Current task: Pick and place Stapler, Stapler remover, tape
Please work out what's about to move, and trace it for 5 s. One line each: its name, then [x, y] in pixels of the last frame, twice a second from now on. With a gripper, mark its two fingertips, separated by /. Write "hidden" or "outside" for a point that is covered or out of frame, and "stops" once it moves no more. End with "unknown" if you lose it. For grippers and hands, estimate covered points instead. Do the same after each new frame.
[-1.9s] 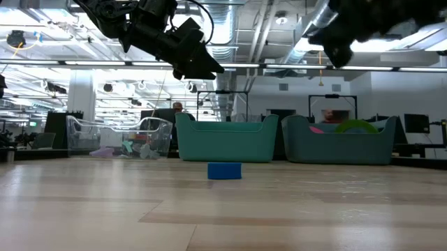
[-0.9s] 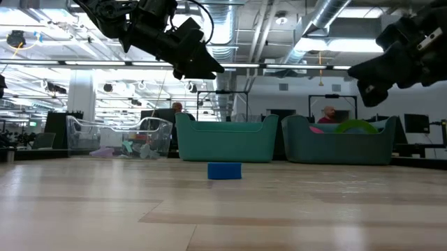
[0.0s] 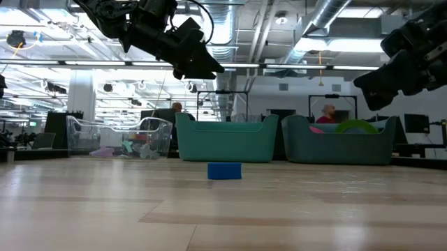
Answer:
robot's left gripper: [216, 77]/[223, 71] [216, 77]/[223, 71] [216, 77]/[223, 71] [221, 70]/[227, 61] [228, 59]/[233, 47] [212, 68]/[218, 59] [222, 44]/[226, 32] [219, 33]/[221, 17] [236, 43]/[236, 19] [230, 97]/[232, 81] [222, 138]/[224, 134]
robot's right gripper: [355, 84]/[355, 84] [355, 79]/[355, 79] [355, 65]/[355, 65] stops

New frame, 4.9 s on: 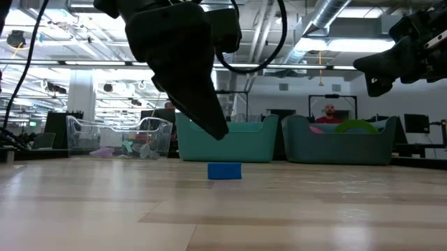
robot's left gripper: [222, 137]/[224, 132] [225, 136]/[229, 132] [230, 123]/[236, 115] [234, 102]/[242, 90] [228, 107]/[236, 95] [210, 124]/[214, 114] [216, 128]/[219, 121] [231, 152]/[237, 152] [228, 170]/[232, 177] stops

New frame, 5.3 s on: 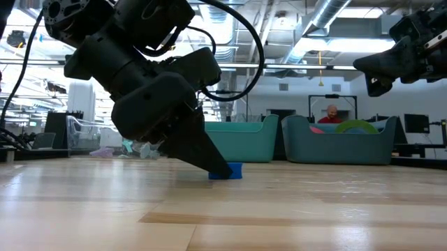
blue rectangular block: [226, 171] [238, 115] [237, 83] hidden hidden hidden hidden hidden hidden hidden hidden
robot's left gripper: [229, 172]/[230, 175] [240, 127]/[242, 126] [240, 86]/[245, 84] [212, 97]/[217, 97] [207, 106]/[216, 104] [222, 104]/[229, 100] [235, 90]/[237, 87] [189, 76]/[189, 75] [129, 73]/[129, 72] [107, 72]/[106, 72] [102, 64]/[102, 64]

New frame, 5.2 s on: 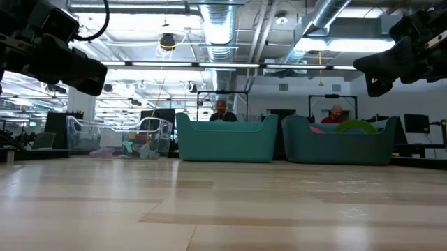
robot's left gripper: [101, 68]/[100, 68] [95, 64]/[94, 64] [106, 59]/[106, 59] [115, 60]/[115, 60] stops

